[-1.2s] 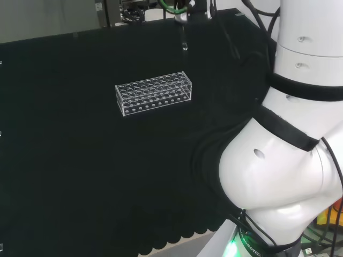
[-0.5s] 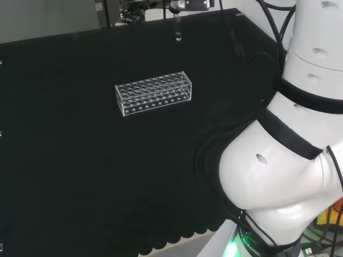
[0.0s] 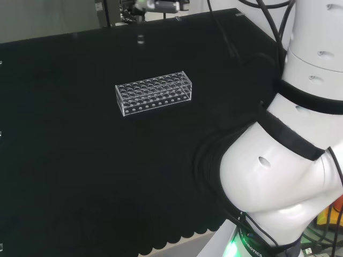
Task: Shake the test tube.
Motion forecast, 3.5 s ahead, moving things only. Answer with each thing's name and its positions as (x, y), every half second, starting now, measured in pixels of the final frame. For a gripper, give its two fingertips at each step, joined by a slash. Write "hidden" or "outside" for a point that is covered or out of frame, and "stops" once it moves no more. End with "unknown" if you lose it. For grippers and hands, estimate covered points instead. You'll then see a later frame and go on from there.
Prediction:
clear test tube: (139, 25) (131, 22) (155, 19) (187, 16) (204, 15) (160, 21) (161, 24) (162, 27)
robot gripper: (136, 13)/(136, 9) (128, 9)/(128, 5) (152, 6)/(151, 3) (183, 3)/(183, 1) (200, 2)/(199, 1) (157, 8)/(157, 4) (158, 11)/(158, 7) (158, 14)/(158, 10)

